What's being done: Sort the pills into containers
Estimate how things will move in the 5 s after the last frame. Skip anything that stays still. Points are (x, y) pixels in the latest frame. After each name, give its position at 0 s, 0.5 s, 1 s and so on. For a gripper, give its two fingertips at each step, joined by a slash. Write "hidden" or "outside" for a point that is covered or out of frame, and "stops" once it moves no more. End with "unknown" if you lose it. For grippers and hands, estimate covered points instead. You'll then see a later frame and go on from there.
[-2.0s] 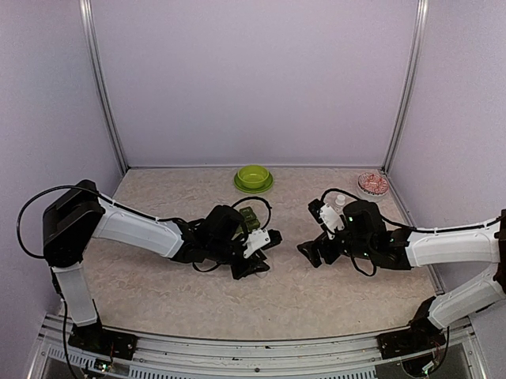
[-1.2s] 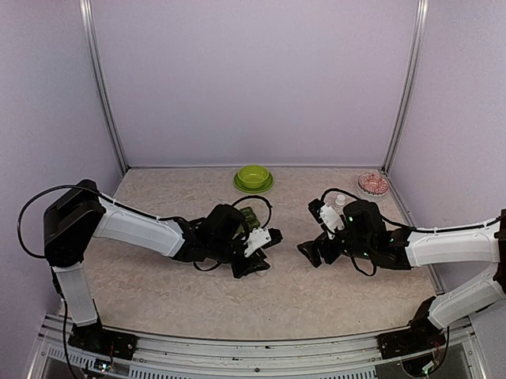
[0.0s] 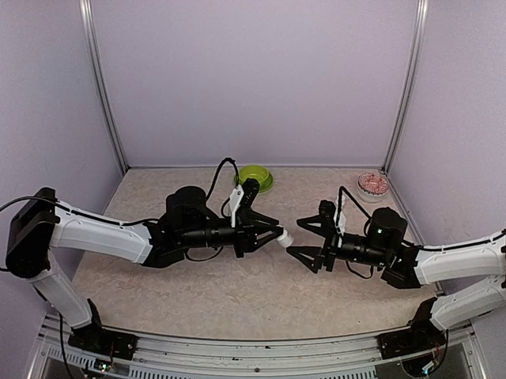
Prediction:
small white pill bottle: (285, 238) (288, 235) (291, 231) (291, 231) (285, 236) (277, 243) (269, 250) (265, 254) (265, 253) (268, 244) (274, 227)
white bottle cap: (281, 234) (283, 230) (285, 227) (285, 226) (279, 232) (270, 239) (262, 247) (258, 252) (258, 250) (261, 240) (267, 223)
robot's left gripper: (278, 225)/(281, 230) (282, 220)/(285, 224) (282, 218)/(285, 222) (282, 218)/(285, 222) (280, 215)/(286, 223) (254, 206)/(262, 229) (252, 224)/(252, 258) (258, 239)/(257, 267) (259, 246)/(259, 262) (262, 238)/(264, 248) (265, 220)/(276, 237)
robot's right gripper: (287, 250)/(297, 224) (284, 247)/(292, 225) (284, 245)/(291, 225) (283, 238)/(289, 222) (284, 235)/(287, 225) (280, 242)/(282, 232) (271, 254)/(268, 245) (267, 265)/(262, 257) (265, 265)/(261, 257) (267, 254)/(265, 246) (272, 233)/(274, 224)

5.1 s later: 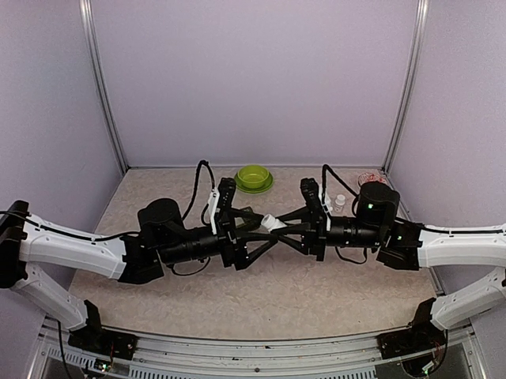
small white pill bottle: (274, 225) (264, 227) (258, 227) (267, 219) (272, 214) (264, 222) (255, 229) (252, 231) (251, 232) (259, 227) (261, 227)
white bottle cap: (268, 222) (258, 224) (252, 224) (261, 215) (267, 210) (258, 218) (249, 225) (247, 227) (246, 228) (253, 224) (255, 223)
robot's left gripper: (263, 218)/(276, 238) (264, 203)/(269, 229) (268, 213)/(266, 240) (265, 214)/(264, 240) (260, 214)/(260, 240) (262, 208)/(263, 233) (266, 215)/(267, 238) (266, 213)/(267, 236) (265, 215)/(266, 236) (263, 217)/(264, 234) (261, 217)/(262, 225)
robot's right gripper: (272, 233)/(273, 225) (258, 240)/(260, 232) (254, 236)/(256, 228) (265, 226)/(269, 219) (271, 221)/(275, 213) (253, 243)/(256, 235) (252, 239)/(255, 231) (249, 243)/(252, 236) (251, 240)/(255, 233) (257, 235)/(261, 228) (258, 234)/(262, 227)

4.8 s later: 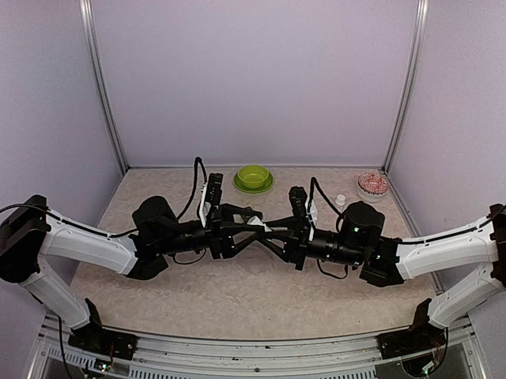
small white pill bottle: (260, 227) (262, 227) (264, 229) (278, 223) (289, 216) (291, 219) (292, 220) (293, 220) (294, 218) (289, 220) (284, 221)
white bottle cap: (255, 223) (255, 224) (254, 223) (242, 220) (237, 234) hidden hidden hidden hidden (250, 272) (250, 272)
robot's left gripper: (262, 216)/(264, 230) (261, 217)/(262, 223) (259, 215)/(262, 218) (245, 210)/(250, 212) (244, 242)/(250, 246) (246, 265)/(252, 268) (250, 267)/(257, 271) (250, 265)/(260, 271) (243, 250)/(261, 259) (219, 216)/(244, 223) (225, 198)/(242, 199)
robot's right gripper: (258, 234)/(262, 227) (258, 234)/(262, 227) (261, 234)/(266, 226) (272, 232)/(277, 225) (287, 221)/(292, 213) (287, 223)/(293, 216) (288, 226)/(294, 218) (289, 225)/(294, 217) (290, 223)/(295, 216) (285, 228)/(290, 222) (278, 224)/(283, 218)

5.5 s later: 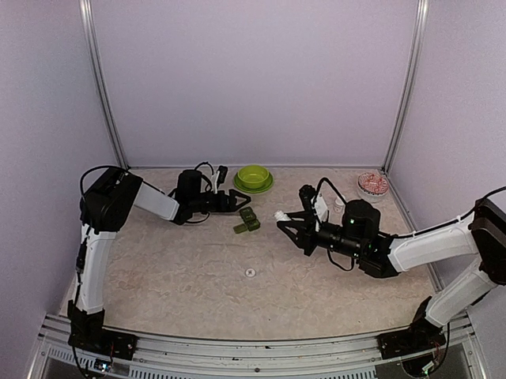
small white pill bottle: (284, 219) (288, 220) (290, 226) (291, 234) (288, 238) (280, 231) (277, 236) stops
green pill organizer: (248, 220) (250, 223) (254, 228) (259, 234) (263, 238) stops
robot's left gripper: (236, 201)/(249, 200) (245, 208)/(257, 208) (254, 218)/(264, 220) (258, 224)/(267, 226) (249, 222)/(261, 223) (241, 228)/(255, 228) (239, 228)/(254, 226) (236, 235)/(252, 232) stops
robot's right gripper: (279, 223)/(284, 217) (283, 223)/(288, 218) (289, 226)/(294, 221) (293, 235)/(298, 230) (283, 242)/(288, 237) (275, 235)/(280, 230) (274, 242)/(279, 237) stops

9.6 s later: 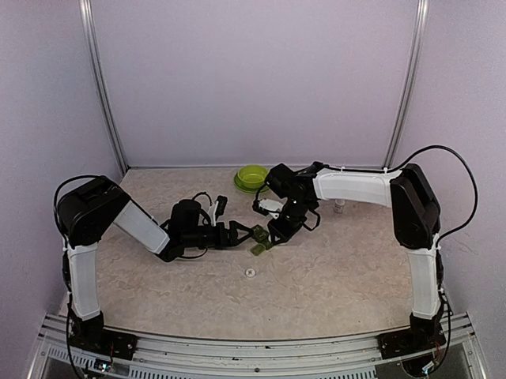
robot's left gripper: (237, 235)/(252, 233) (237, 235)/(252, 233) (237, 235)/(252, 233) (237, 235)/(252, 233) (237, 235)/(253, 232) (237, 235)/(253, 232) (237, 235)/(253, 233) (237, 235)/(253, 233) (237, 235)/(253, 233) (238, 236)/(253, 234) (246, 225)/(258, 225)

